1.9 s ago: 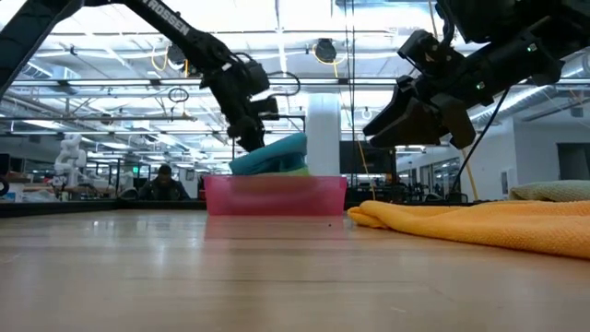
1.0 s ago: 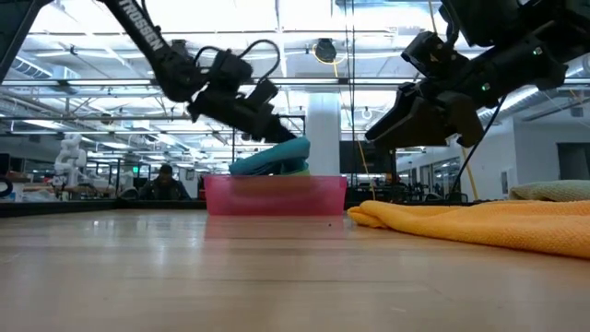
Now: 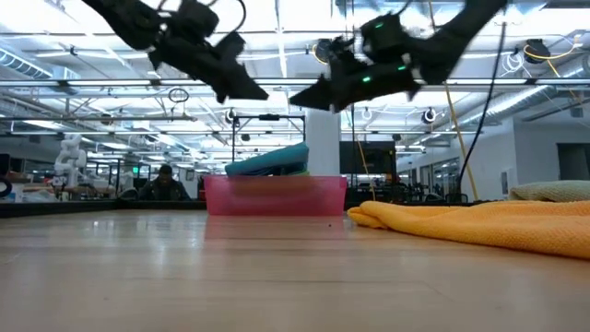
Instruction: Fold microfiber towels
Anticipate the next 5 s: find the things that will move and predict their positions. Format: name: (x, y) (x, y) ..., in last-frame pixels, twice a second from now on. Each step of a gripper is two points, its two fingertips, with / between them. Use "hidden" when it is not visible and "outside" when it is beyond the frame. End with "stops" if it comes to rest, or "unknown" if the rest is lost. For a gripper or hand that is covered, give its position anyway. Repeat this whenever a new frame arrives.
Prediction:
robot's left gripper: (268, 98)/(269, 98) (247, 103)/(248, 103) (257, 127)/(257, 126) (261, 152)/(262, 151) (253, 171)/(254, 171) (256, 165)/(257, 165) (263, 164)/(263, 164) (261, 180)/(261, 179) (270, 130)/(271, 130) (281, 92)/(282, 90) (276, 86)/(280, 79)
robot's right gripper: (292, 102)/(292, 102) (277, 152)/(277, 152) (289, 171)/(289, 171) (297, 143)/(297, 143) (305, 167)/(305, 167) (308, 168)/(308, 168) (292, 162)/(292, 162) (304, 184)/(304, 184) (310, 139)/(310, 139) (383, 113)/(383, 113) (414, 169)/(412, 177)

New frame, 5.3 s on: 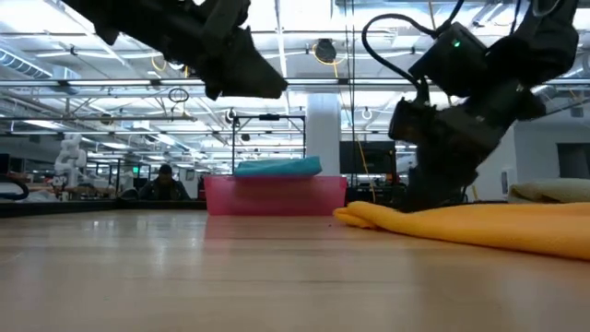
orange microfiber towel: (490, 227) (458, 213) (437, 188) (421, 166) (362, 157) (315, 170) (271, 190) (248, 197) (254, 188) (260, 178) (260, 173)
pale green microfiber towel: (573, 199) (557, 201) (553, 203) (551, 205) (541, 208) (531, 210) (521, 212) (514, 213) stops
robot's left gripper: (280, 94)/(285, 86) (297, 132)/(305, 122) (299, 110)/(308, 100) (298, 7)/(298, 6) outside (198, 32)/(198, 32) (177, 84)/(177, 84) (179, 97)/(179, 97) (182, 96)/(182, 96) (193, 63)/(196, 56) (273, 22)/outside
robot's right gripper: (404, 219)/(402, 224) (367, 168)/(367, 169) (356, 62)/(356, 63) (371, 29)/(370, 30) (395, 89)/(384, 101) (528, 228)/(521, 229) (509, 153)/(488, 161) (532, 246)/(463, 219) (435, 230)/(407, 215) (362, 88)/(362, 88) (310, 54)/(310, 54)

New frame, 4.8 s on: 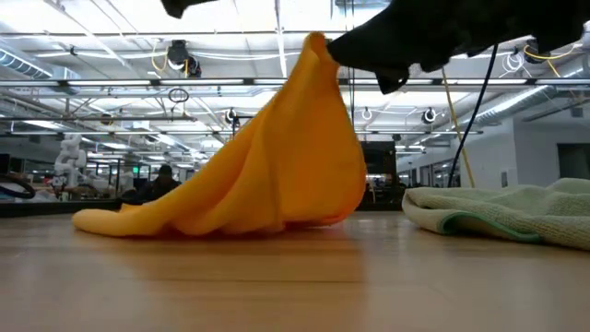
orange microfiber towel: (264, 172) (255, 173) (258, 178) (248, 208) (247, 216) (247, 217) (259, 196) (262, 171) (265, 146) (271, 154) (276, 163)
robot's left gripper: outside (286, 62)/(306, 33) (286, 74)/(287, 73) (295, 83)/(295, 82) (286, 93)/(287, 91) (280, 86)/(281, 84) (282, 78)/(284, 74) (264, 103)/(279, 89) (184, 166)/(191, 175) (229, 46)/(232, 35) (250, 142)/(275, 139)
robot's right gripper: (325, 56)/(325, 56) (299, 54)/(299, 54) (304, 58)/(304, 61) (340, 133)/(333, 130) (363, 147)/(358, 146) (383, 208)/(365, 181) (340, 133)/(339, 132) (312, 65)/(312, 65) outside (312, 40)/(312, 40) (310, 44)/(310, 44)

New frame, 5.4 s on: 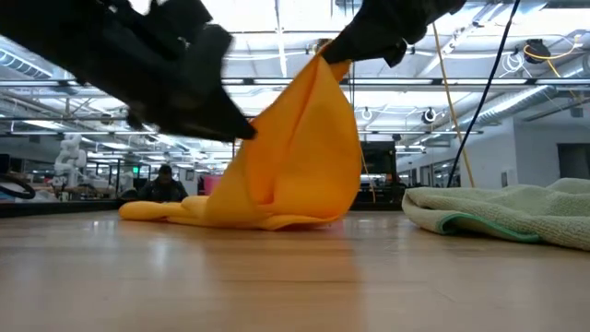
orange microfiber towel: (280, 170) (283, 169) (282, 168) (277, 166) (263, 154) (244, 116) (239, 114) (251, 145) (263, 177) (276, 193) (290, 197)
robot's left gripper: (240, 139)/(258, 136) (199, 104)/(205, 100) (242, 137)/(259, 135) (246, 170)/(260, 176) (204, 165)/(206, 168) (187, 35)/(186, 34) outside (151, 106)/(134, 99) (134, 190)/(116, 205) (148, 169)/(148, 162) (193, 198)/(208, 197)
robot's right gripper: (323, 59)/(323, 59) (325, 55)/(325, 55) (316, 58)/(316, 58) (317, 54)/(317, 54) (330, 46)/(330, 46) (342, 23)/(342, 23) outside outside (325, 75)/(325, 75) (342, 114)/(342, 114) (343, 114)/(343, 114)

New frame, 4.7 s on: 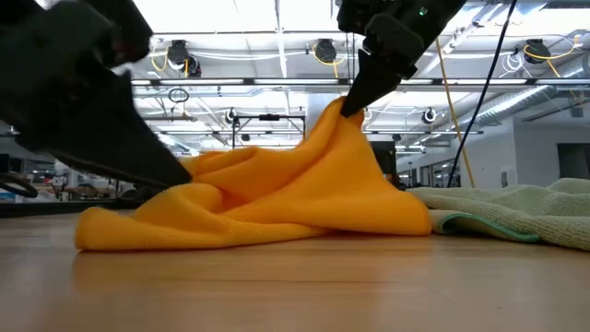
robot's left gripper: (178, 185)/(186, 181) (195, 197)/(209, 196) (203, 155)/(215, 150) (197, 193)/(210, 197) (190, 196)/(192, 197) (171, 179)/(175, 180) (158, 188)/(160, 190) (162, 185)/(162, 186) (166, 194)/(169, 196) (157, 195)/(157, 195) (170, 183)/(170, 183)
robot's right gripper: (342, 115)/(342, 115) (343, 113)/(343, 113) (343, 111)/(343, 111) (341, 109)/(341, 110) (344, 112)/(344, 112) (352, 116)/(352, 116) (351, 116)/(351, 116) (351, 116)/(351, 116) (340, 106)/(340, 106) (340, 105)/(340, 105) (334, 100)/(334, 100)

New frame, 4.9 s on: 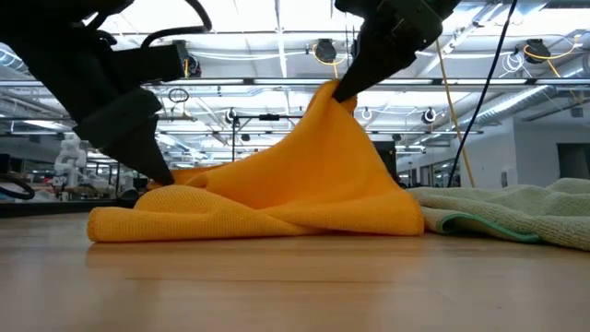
orange microfiber towel: (284, 187) (284, 185) (284, 183) (282, 181) (283, 178) (285, 175) (286, 173) (283, 172) (280, 168) (277, 164) (260, 153)
robot's left gripper: (169, 184)/(169, 184) (175, 168)/(175, 169) (184, 158)/(185, 158) (189, 125)/(189, 125) (194, 125)/(194, 125) (197, 125)/(197, 125) (196, 122)/(196, 122) (188, 119)/(188, 119) (194, 104)/(194, 103) (195, 91)/(196, 91) (191, 39)/(191, 39)
robot's right gripper: (334, 100)/(334, 100) (331, 97)/(331, 97) (322, 89)/(322, 89) (322, 89)/(322, 89) (320, 86)/(320, 86) (315, 80)/(315, 80) (307, 70)/(307, 71) (306, 70)/(307, 71) (306, 70)/(306, 70) (301, 63)/(302, 63) (300, 60)/(300, 60)

